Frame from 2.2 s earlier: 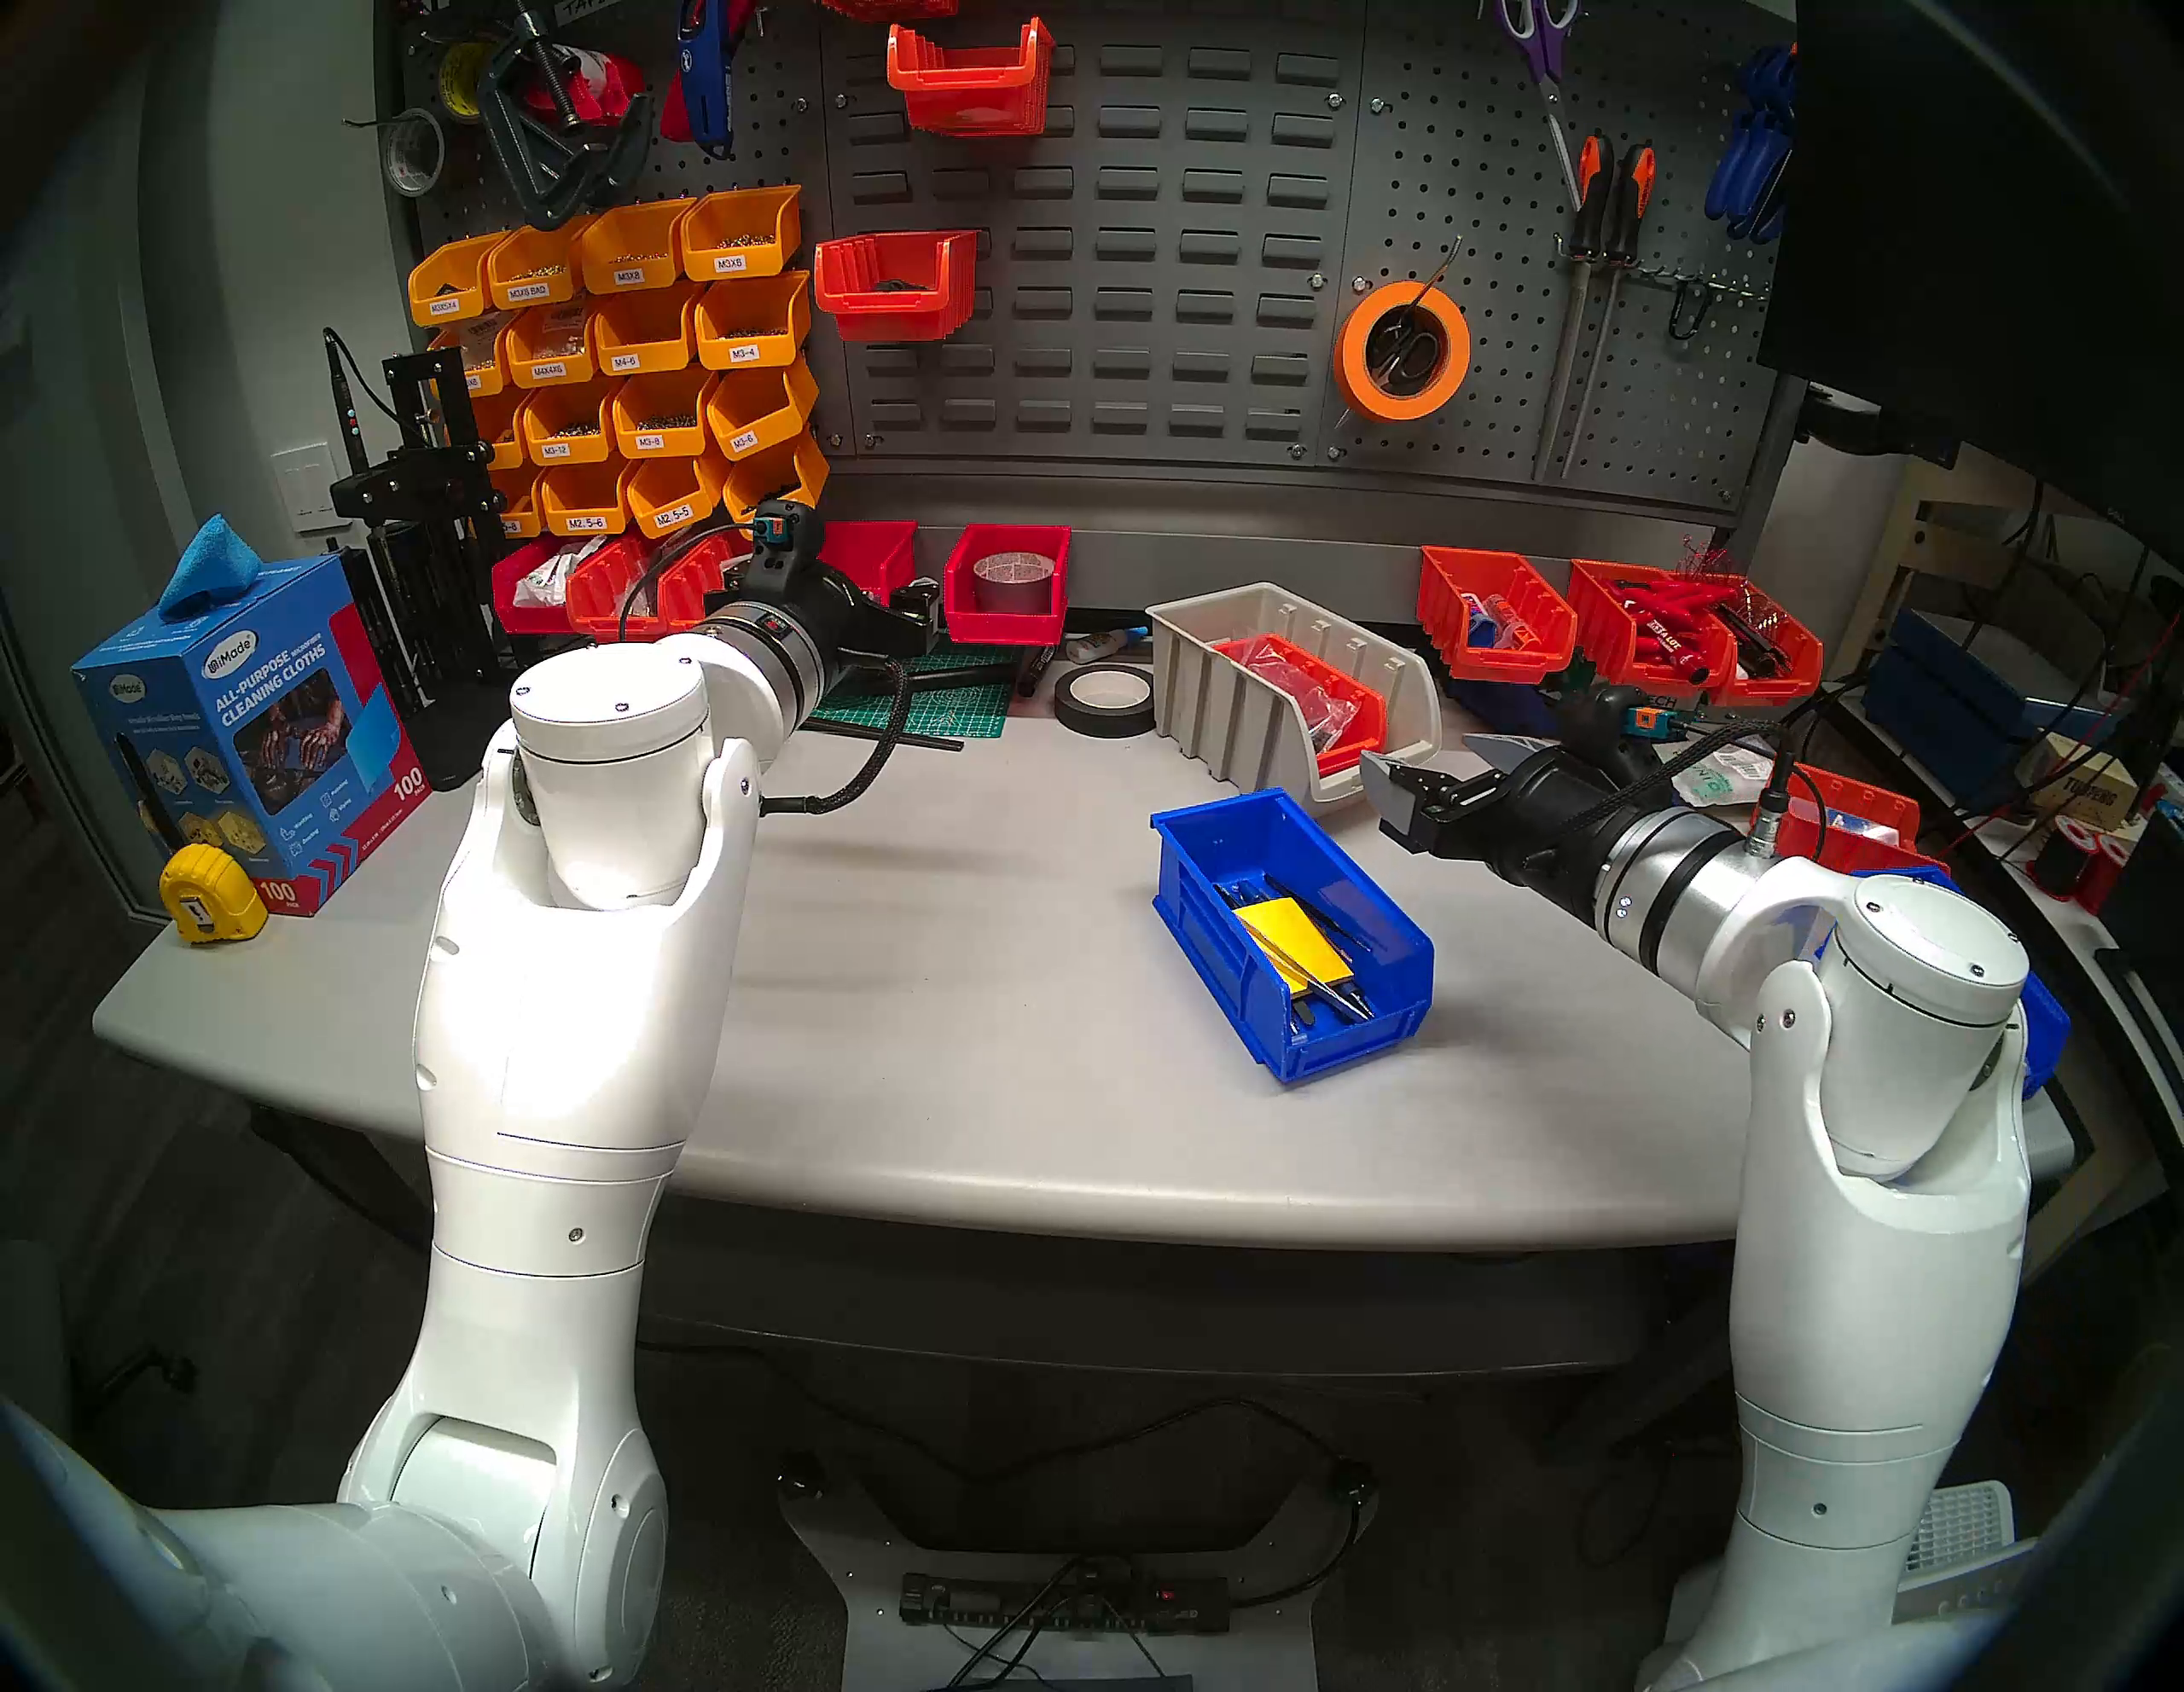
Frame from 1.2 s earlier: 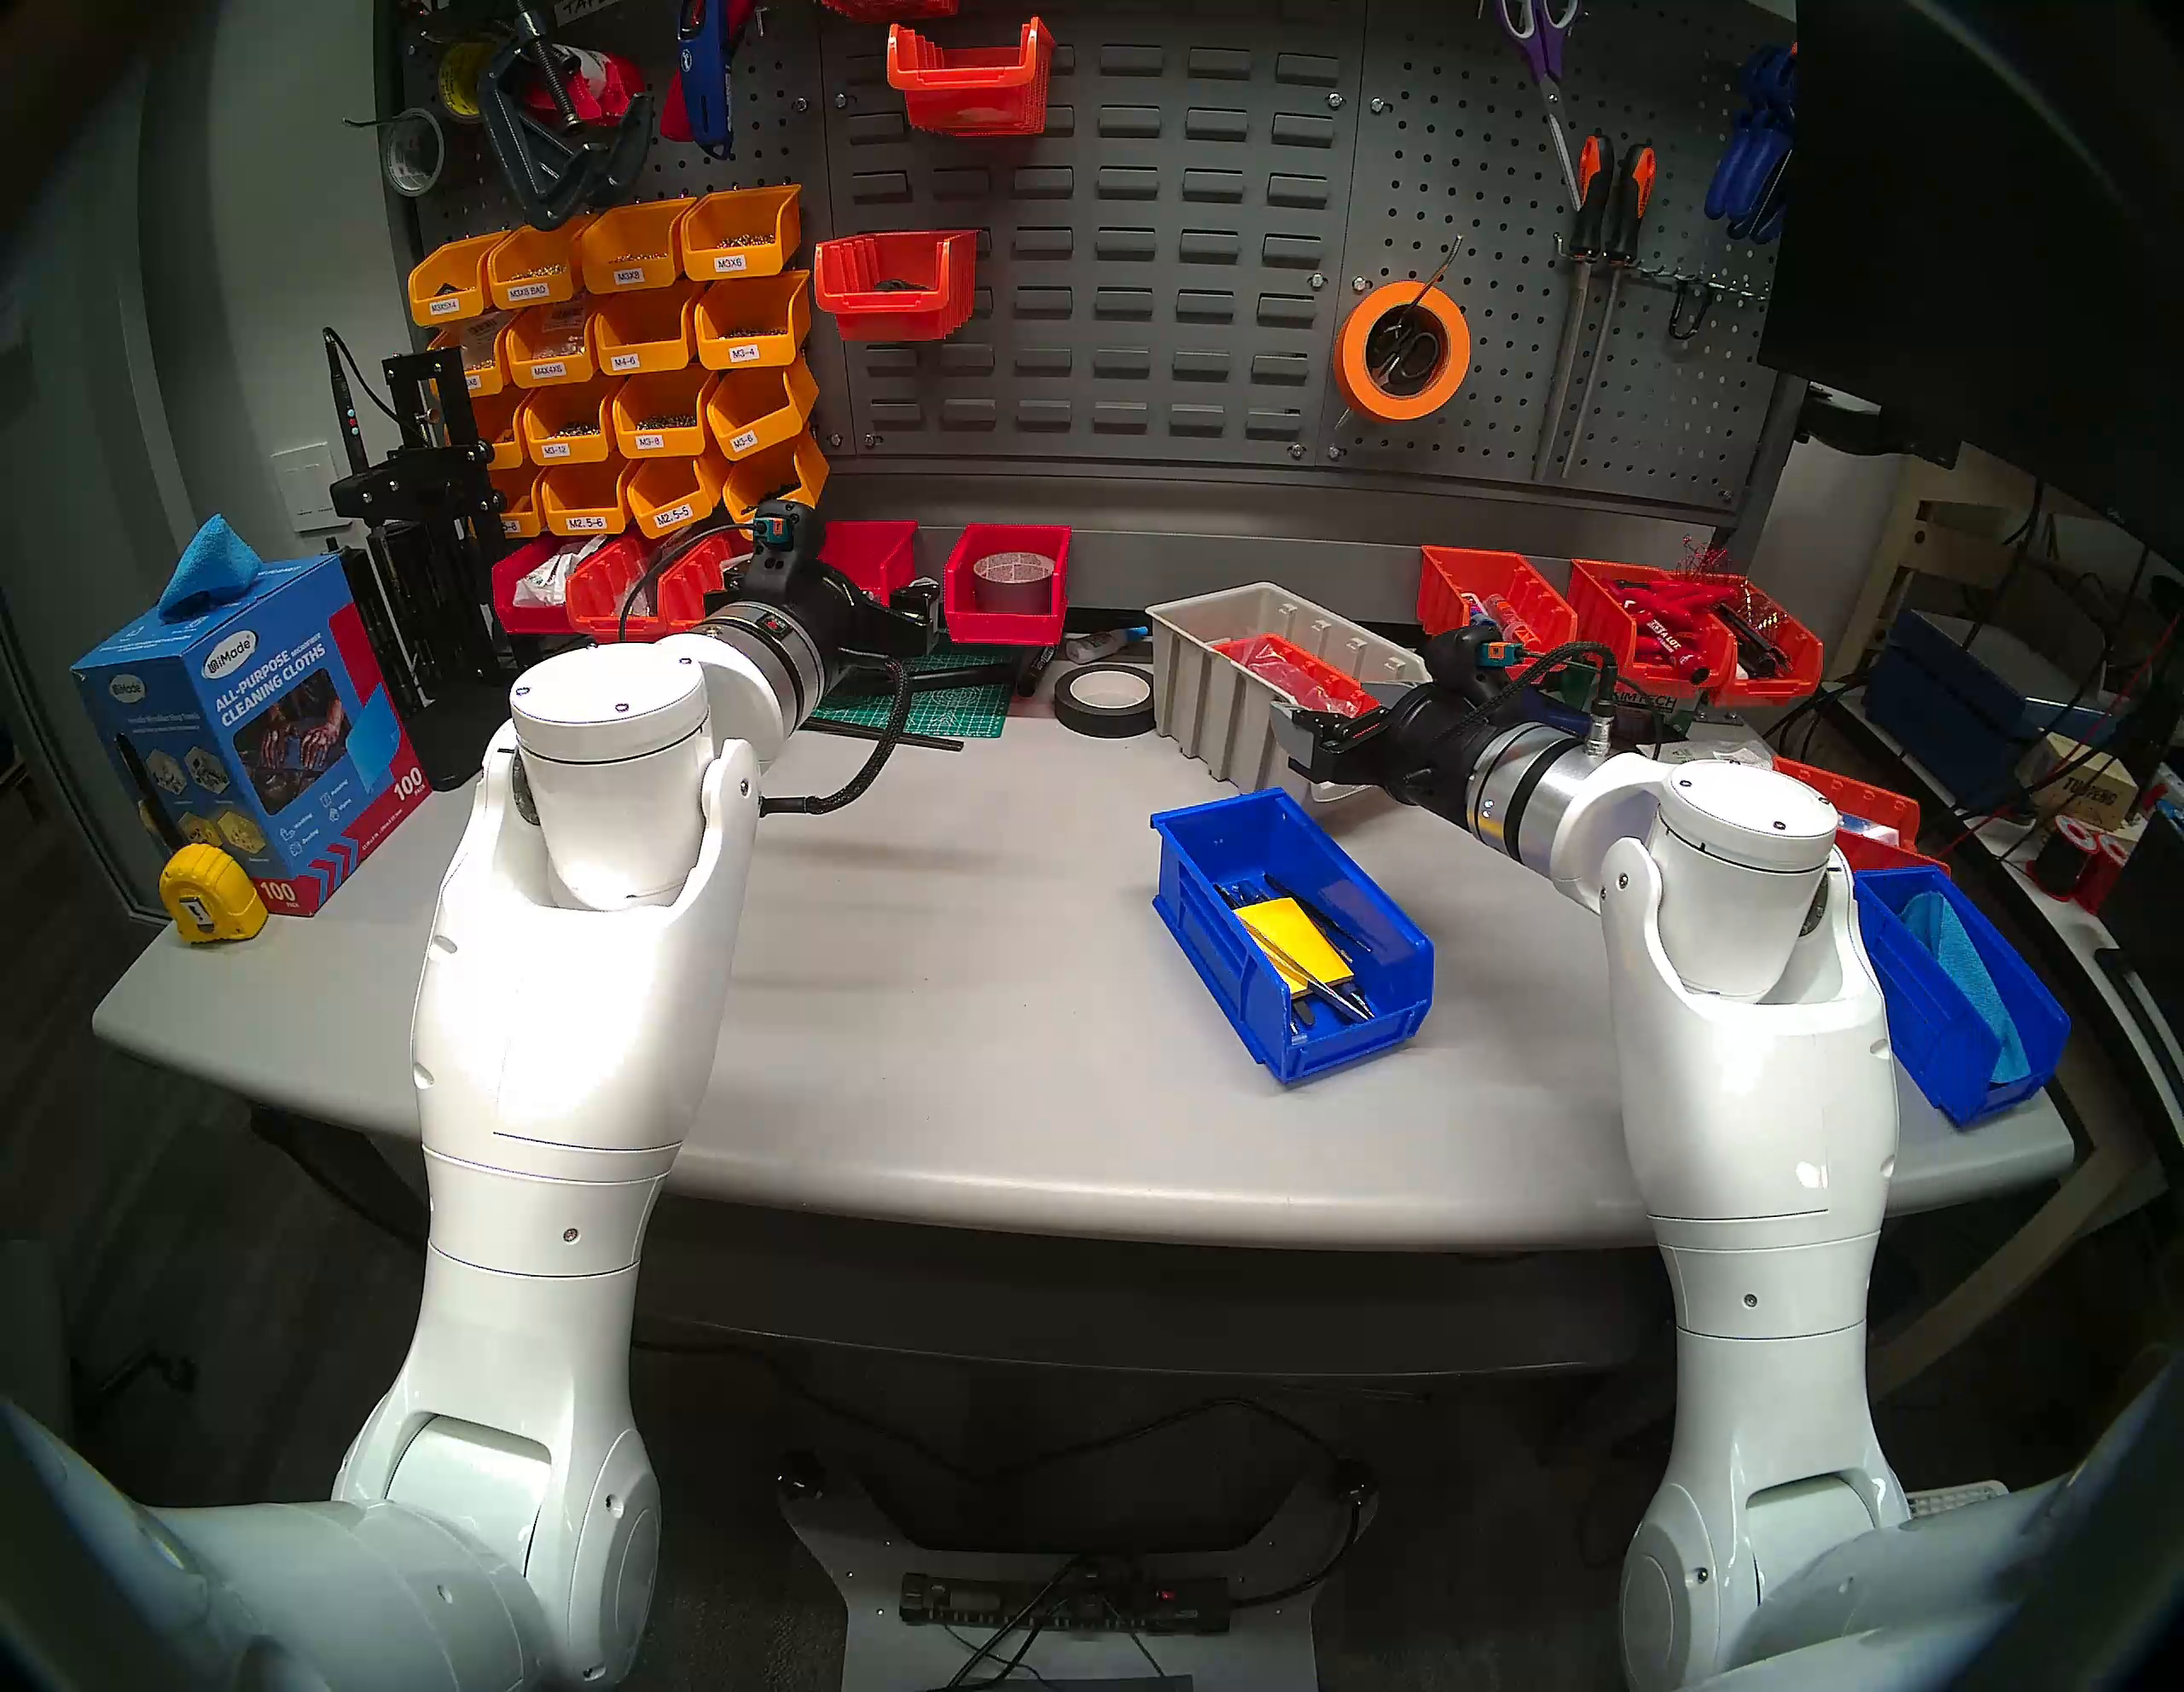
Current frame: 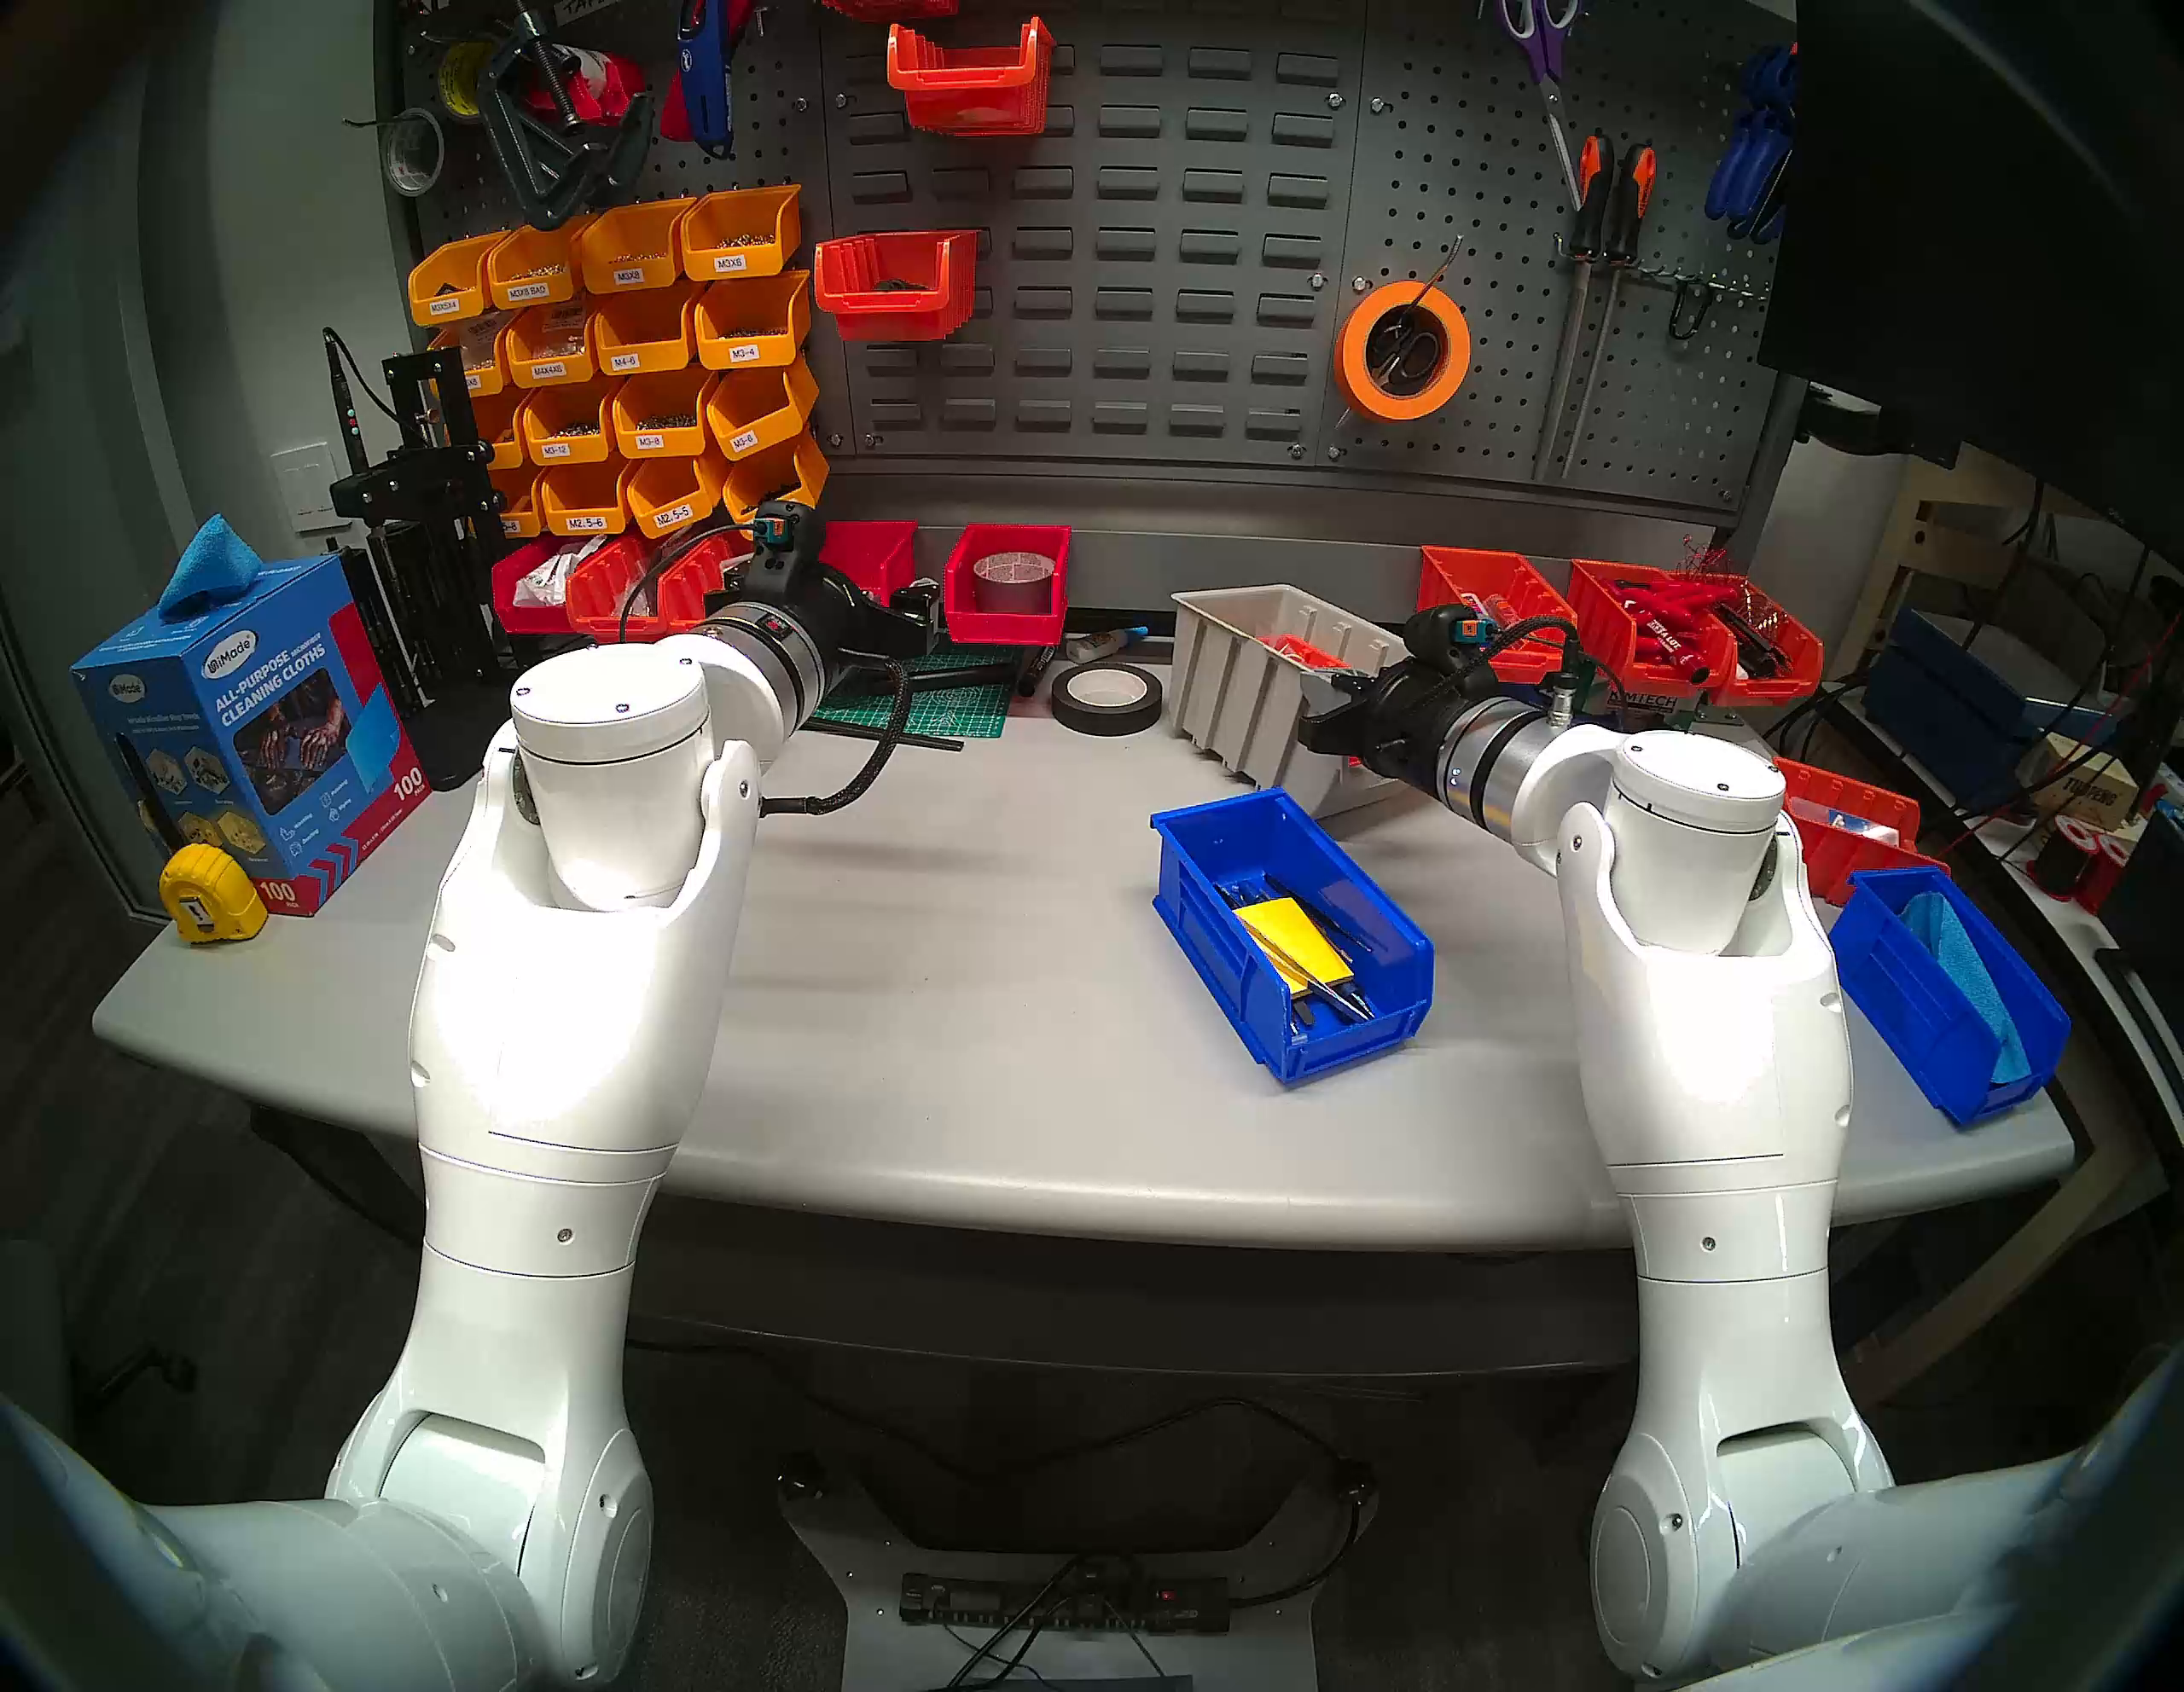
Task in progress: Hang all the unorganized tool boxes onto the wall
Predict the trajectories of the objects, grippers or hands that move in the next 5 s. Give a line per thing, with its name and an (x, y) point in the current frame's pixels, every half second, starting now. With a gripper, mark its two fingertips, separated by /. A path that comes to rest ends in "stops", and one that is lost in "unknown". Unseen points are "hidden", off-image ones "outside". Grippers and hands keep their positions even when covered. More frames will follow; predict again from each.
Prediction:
grey storage bin: (1307, 699) (1346, 721) (1407, 755) (1496, 796) (1577, 832) (1604, 846) stops
robot's right gripper: (1333, 681)/(1330, 682) (1384, 710)/(1381, 710) (1454, 739)/(1450, 740) (1557, 810)/(1555, 810) (1657, 862)/(1653, 862) (1702, 889)/(1616, 901) (1660, 850)/(1566, 877) (1659, 862)/(1572, 899) (1602, 908)/(1520, 953) (1560, 933)/(1466, 973) (1521, 906)/(1426, 947)

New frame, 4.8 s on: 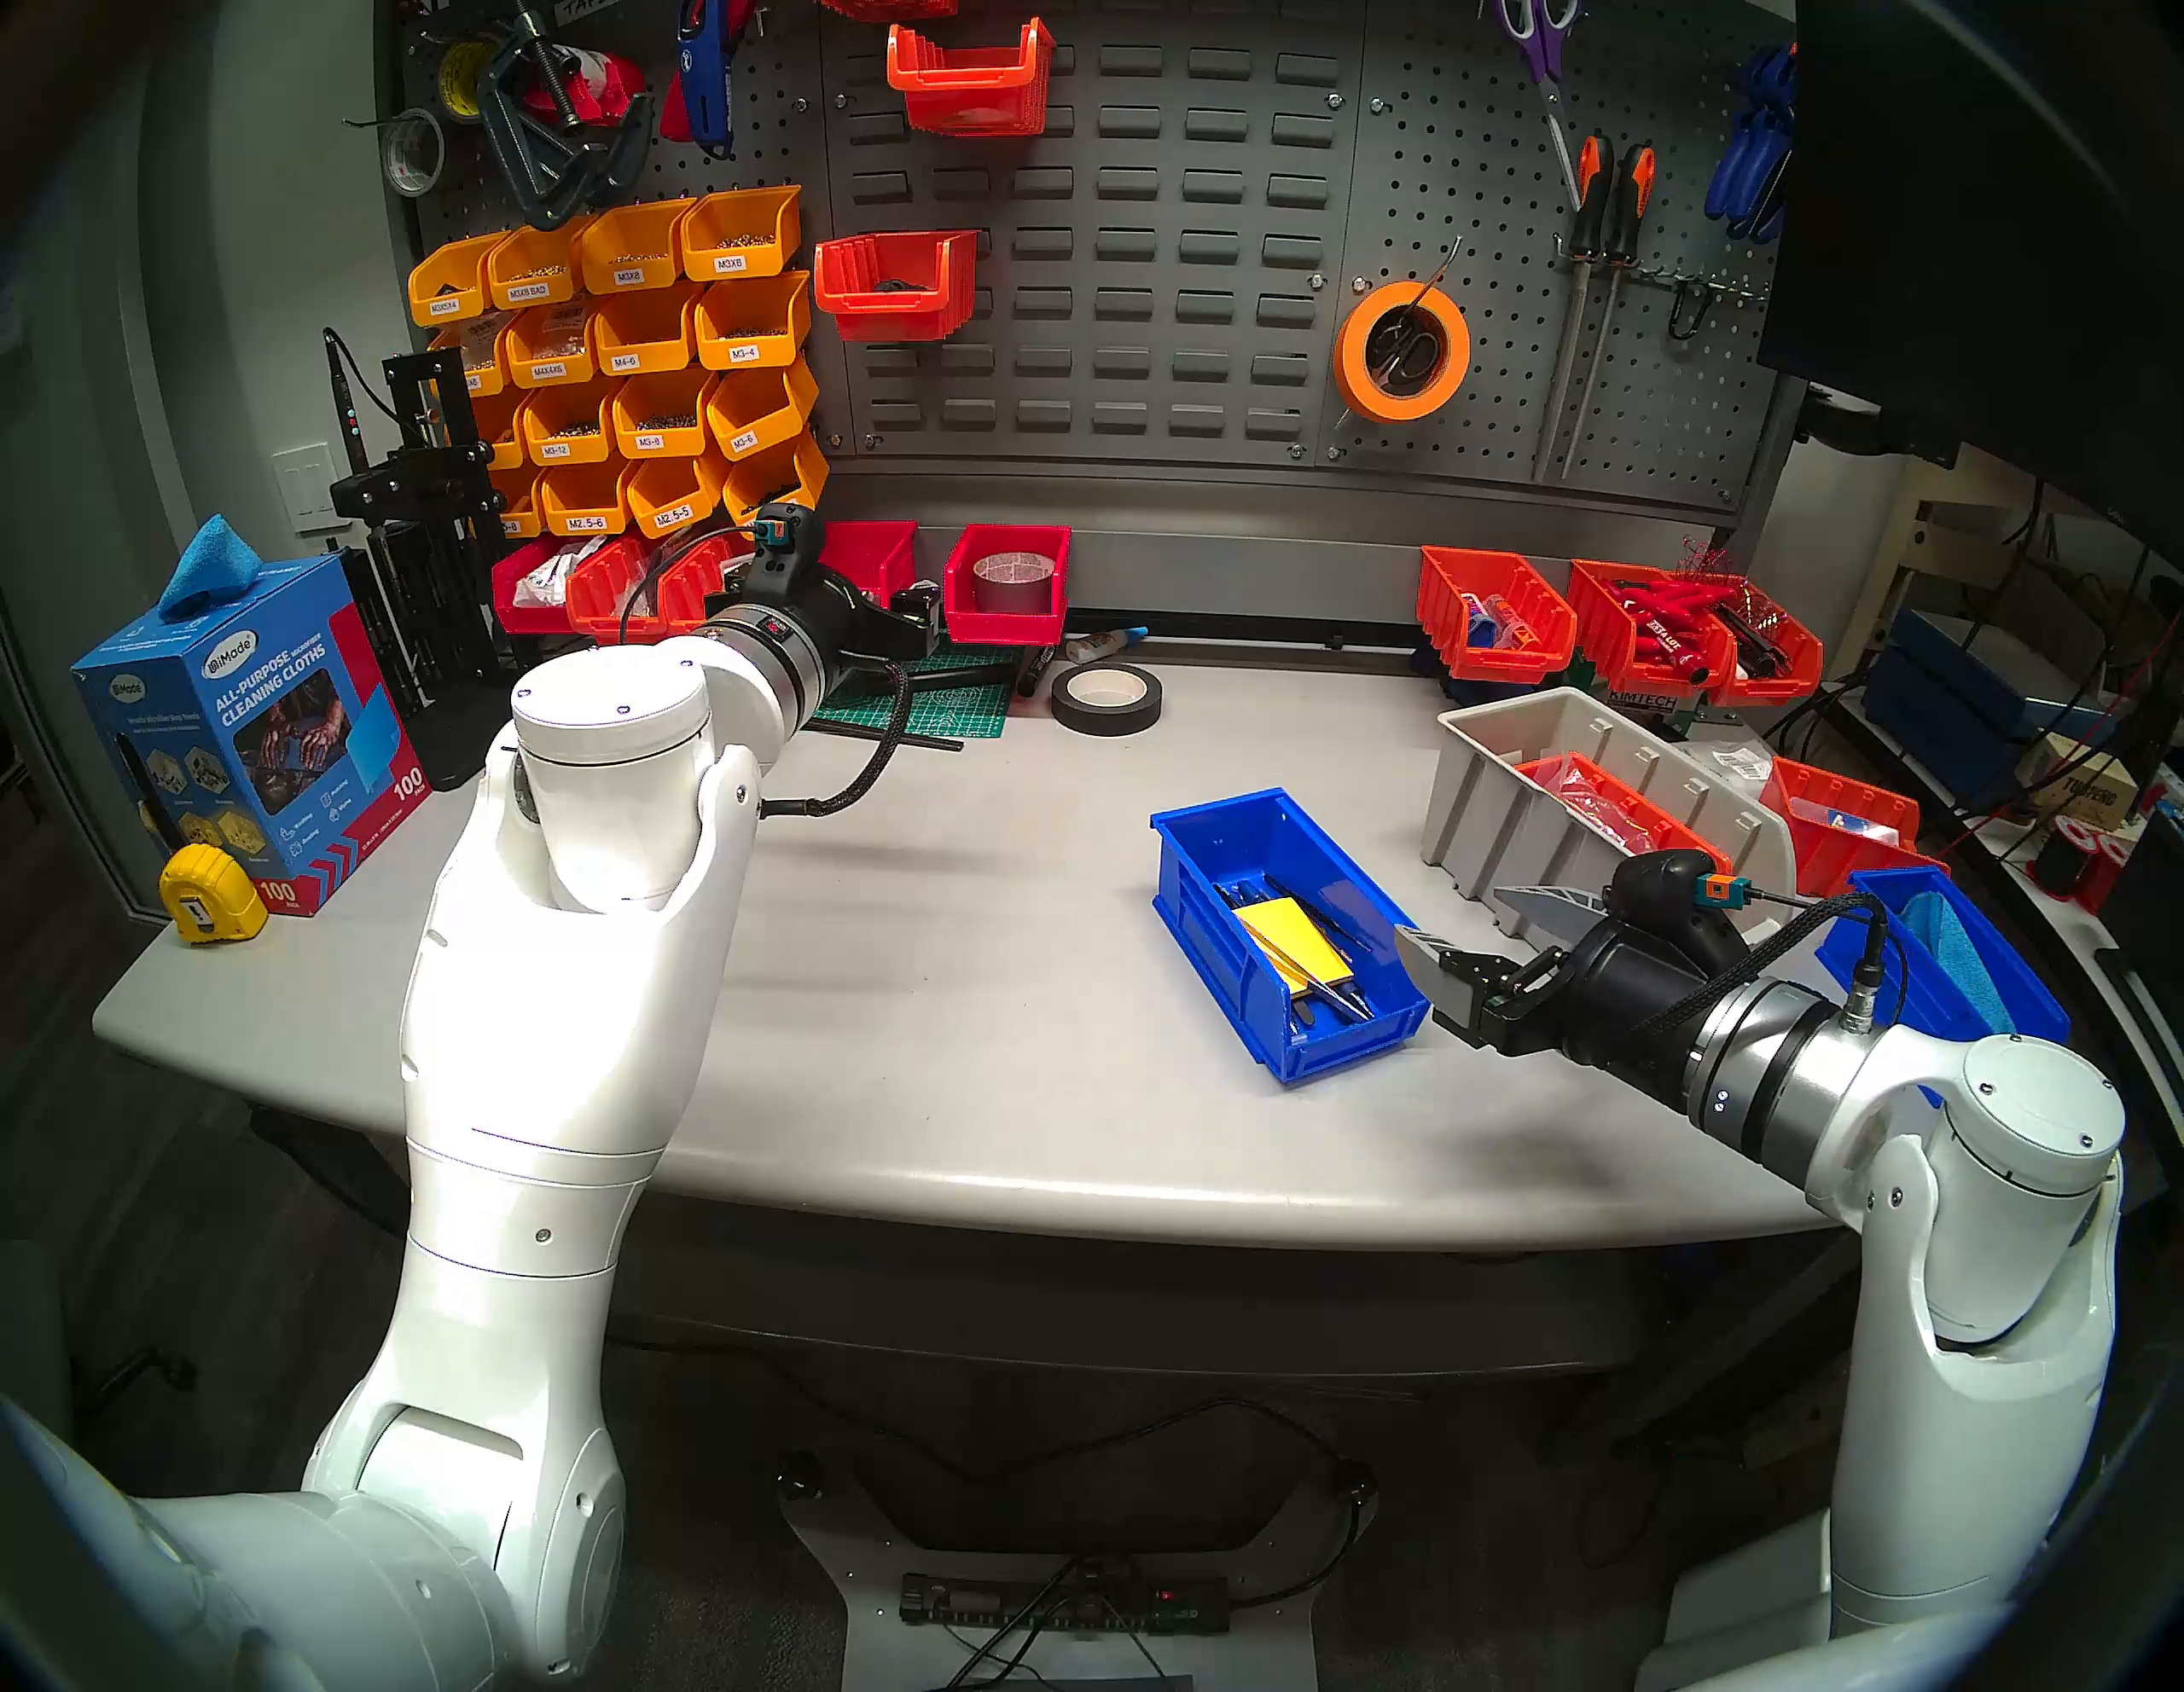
blue bin with yellow hex key set: (1290, 935) (1290, 935) (1272, 898) (1253, 862) (1238, 833) stops
robot's right gripper: (1542, 918)/(1447, 958) (1491, 909)/(1397, 947) (1423, 907)/(1421, 908) (1406, 856)/(1403, 857) (1343, 784)/(1340, 785) (1308, 764)/(1306, 764) (1344, 750)/(1242, 763) (1348, 798)/(1234, 816) (1347, 821)/(1233, 840) (1305, 857)/(1194, 880) (1261, 875)/(1160, 898)

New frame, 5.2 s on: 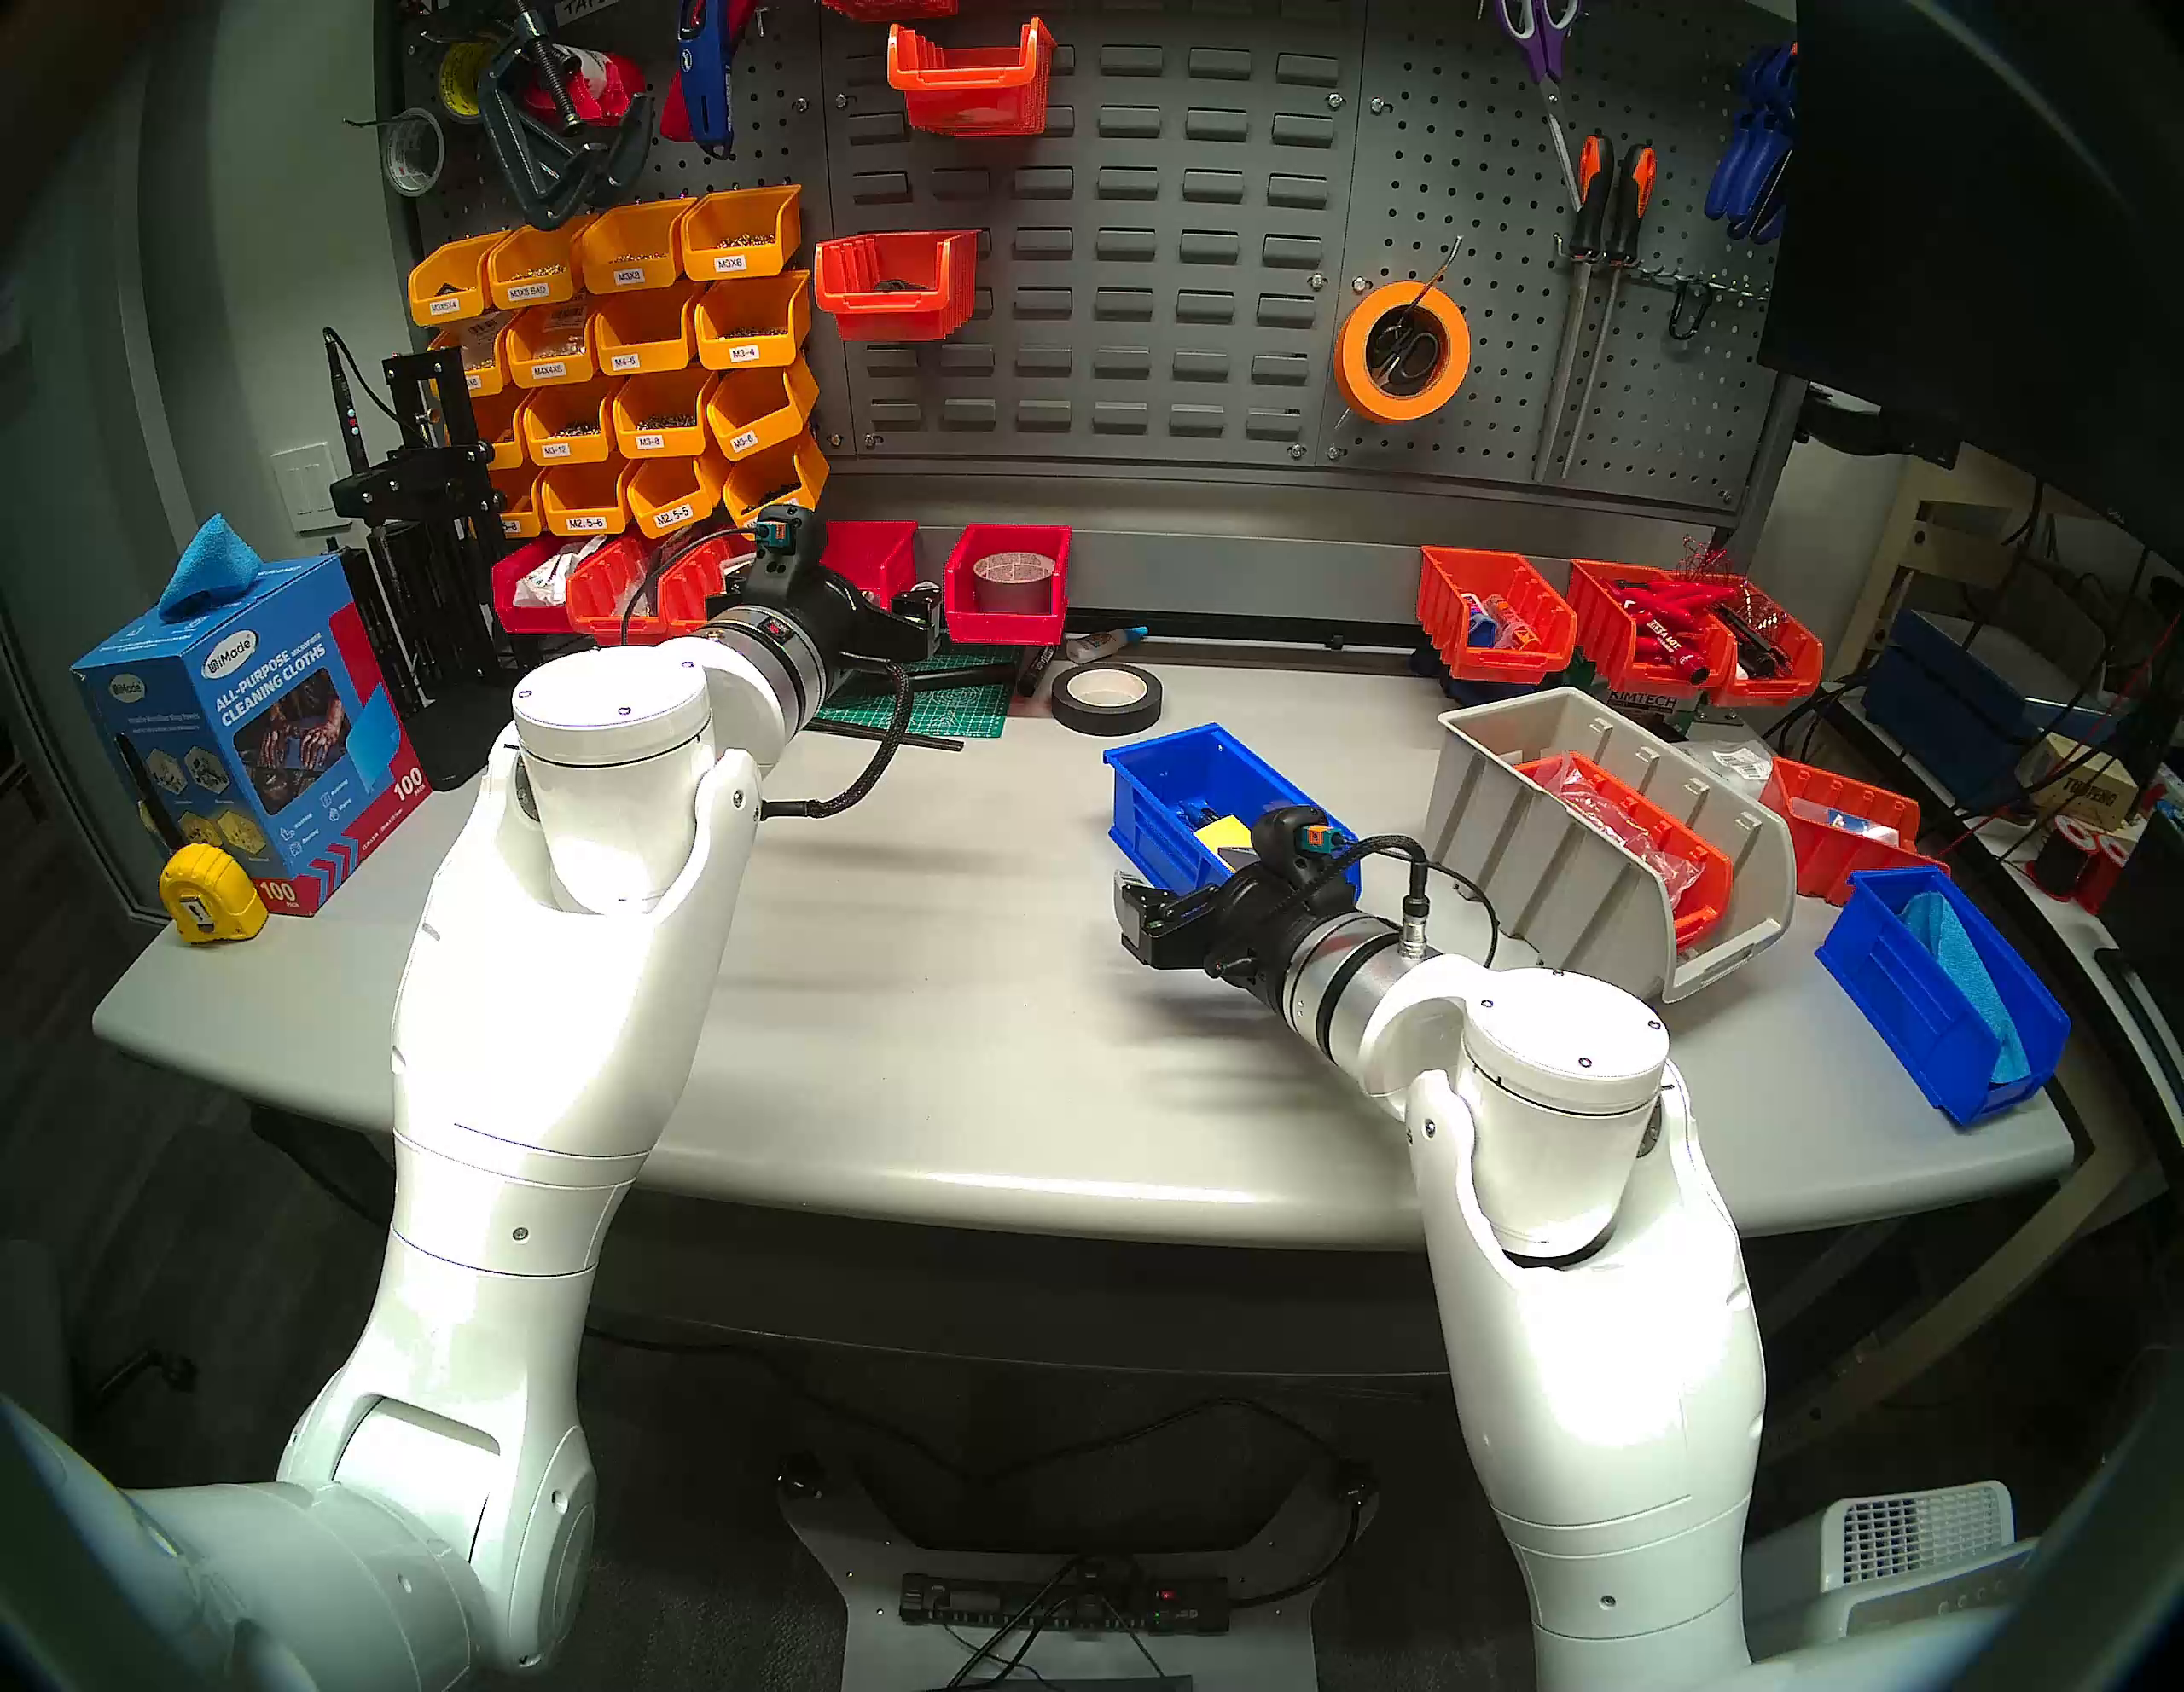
blue bin with yellow hex key set: (1232, 846) (1216, 824) (1235, 802) (1246, 737) (1259, 710) (1277, 649) (1280, 611) (1286, 599) stops
robot's right gripper: (1245, 868)/(1145, 891) (1183, 856)/(1171, 858) (1208, 828)/(1197, 830) (1222, 767)/(1211, 769) (1233, 739)/(1223, 741) (1252, 667)/(1242, 668) (1254, 627)/(1244, 628) (1258, 615)/(1248, 615) (1268, 608)/(1259, 608) (1251, 602)/(1240, 602) (1250, 591)/(1237, 590)

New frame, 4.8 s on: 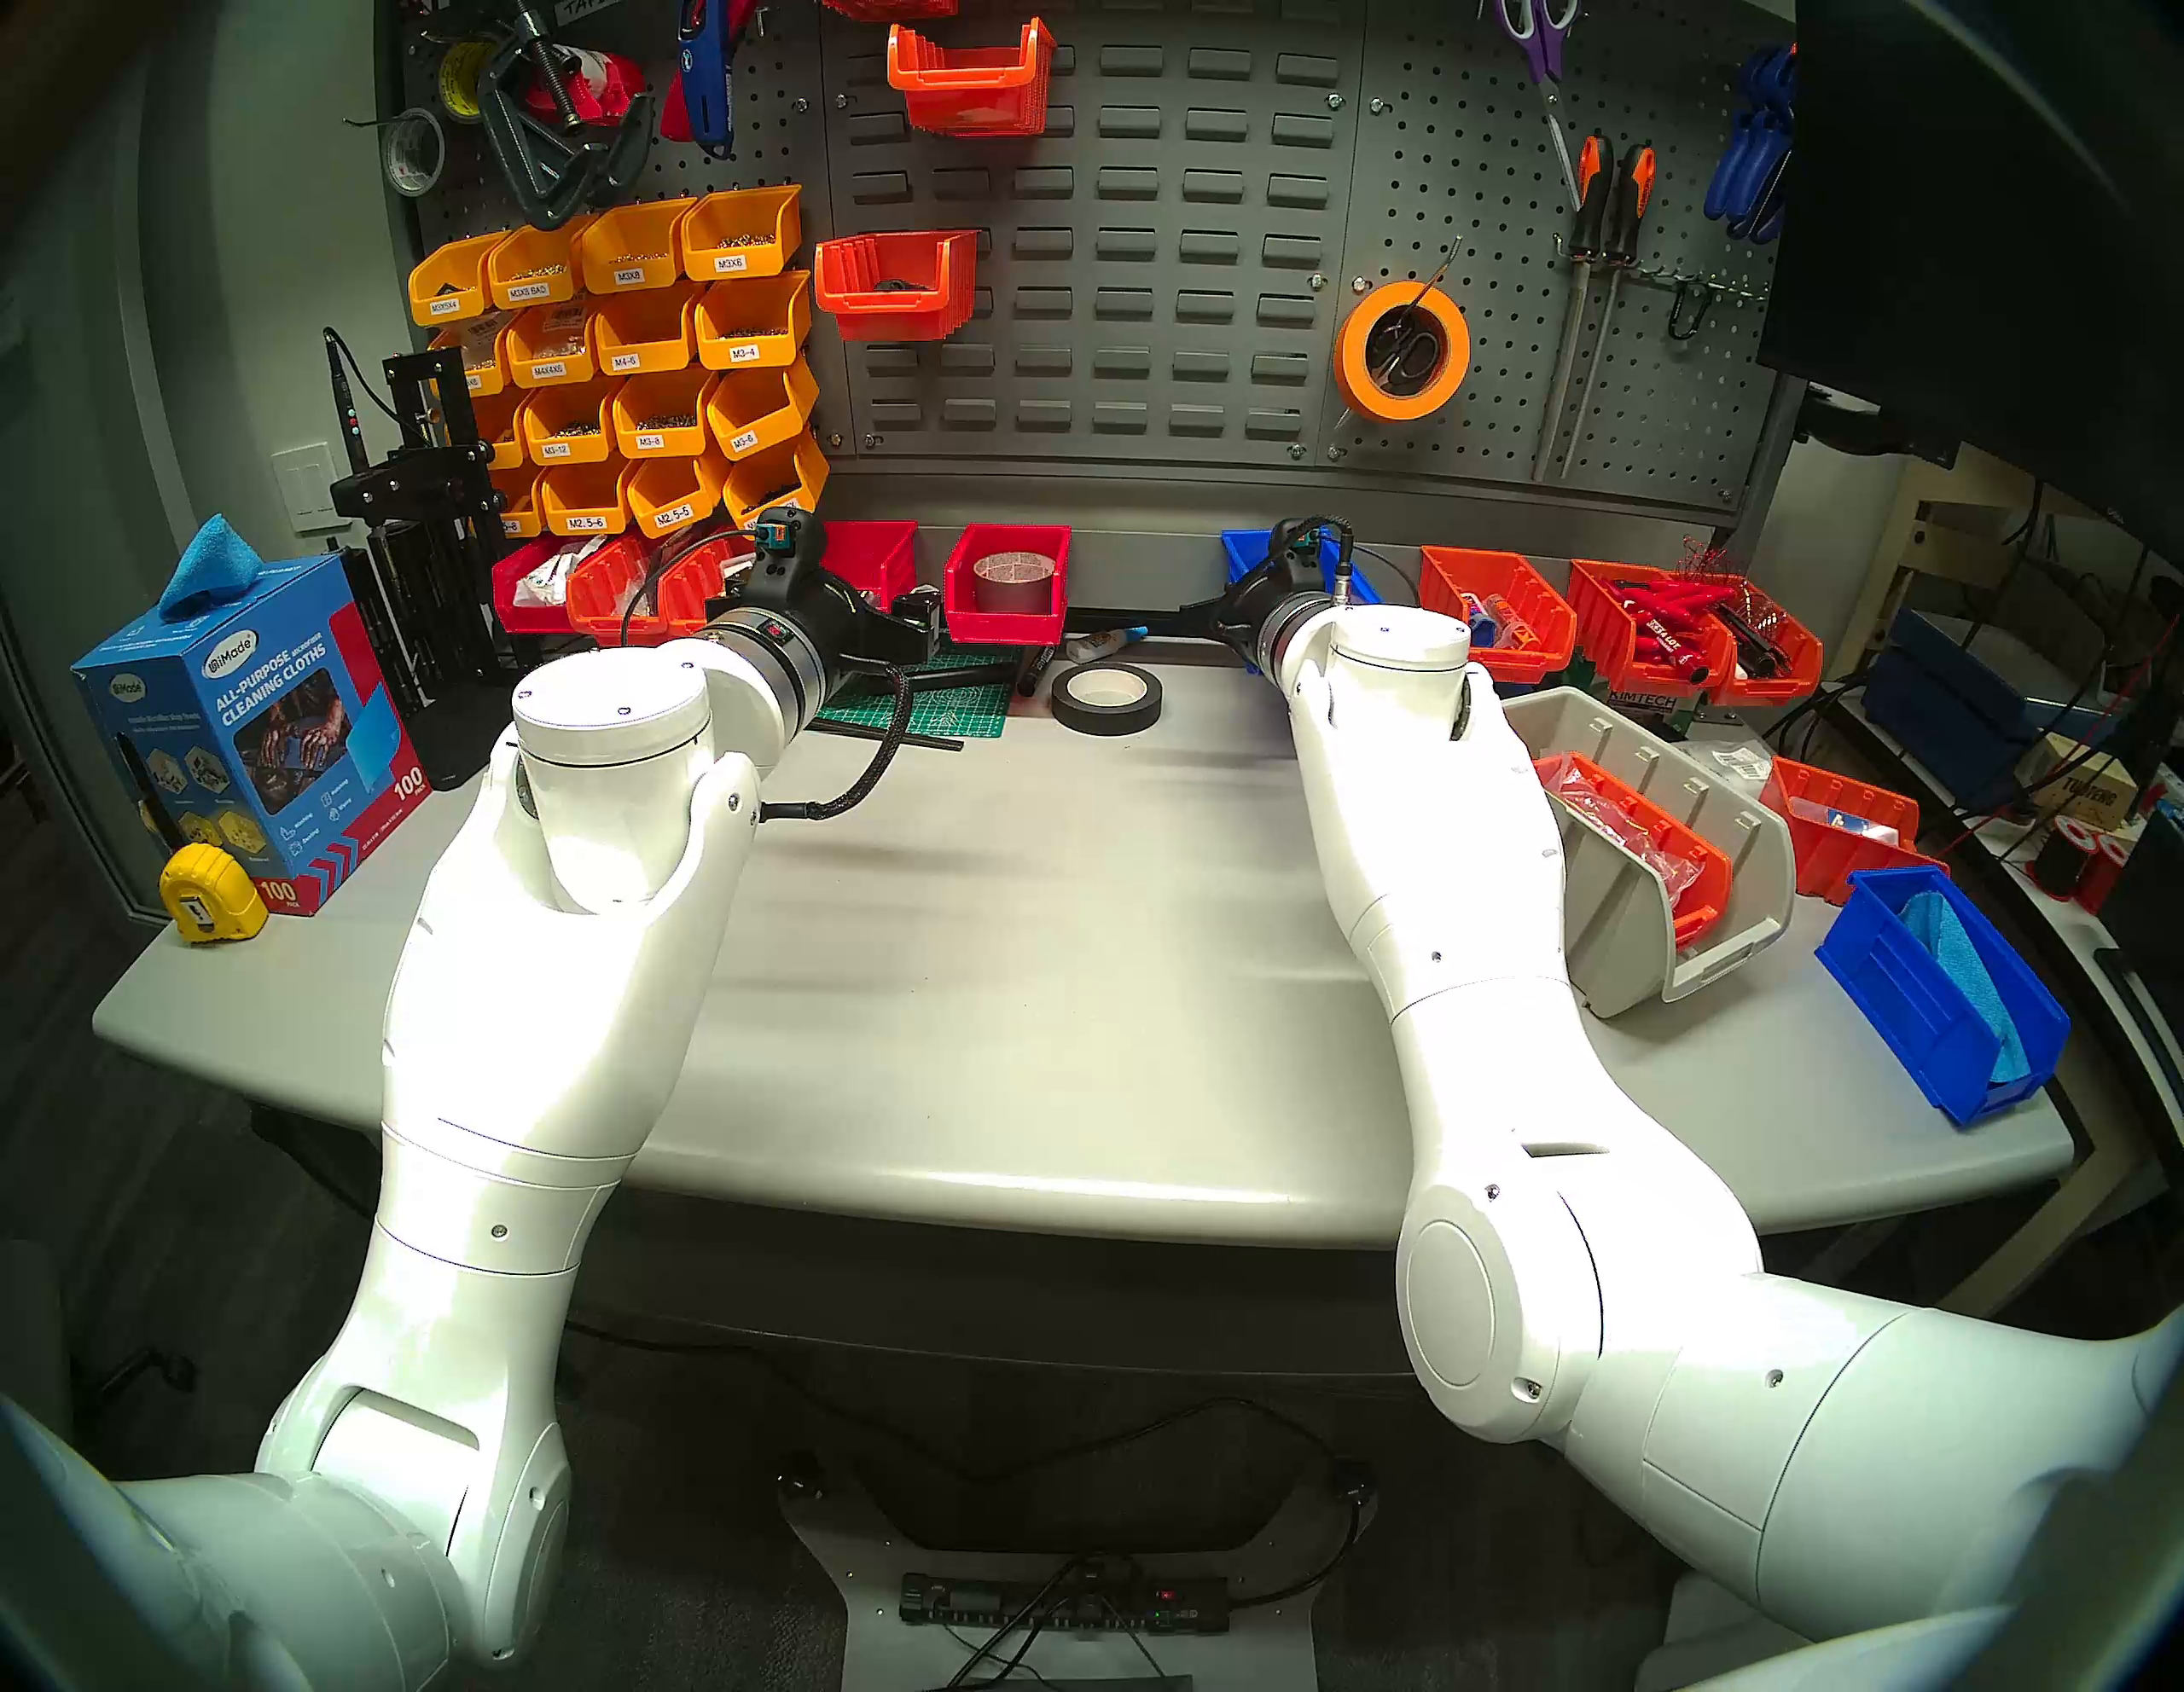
blue bin with yellow hex key set: (1297, 597) (1297, 597) (1297, 588) (1298, 566) (1300, 544) (1300, 554) (1296, 581) stops
robot's right gripper: (1253, 588)/(1240, 588) (1249, 590)/(1236, 590) (1255, 574)/(1241, 573) (1270, 486)/(1256, 486) (1272, 474)/(1259, 473) (1272, 527)/(1259, 527) (1268, 551)/(1255, 551) (1268, 550)/(1255, 550) (1257, 556)/(1244, 556) (1240, 564)/(1227, 563) (1232, 577)/(1218, 576)

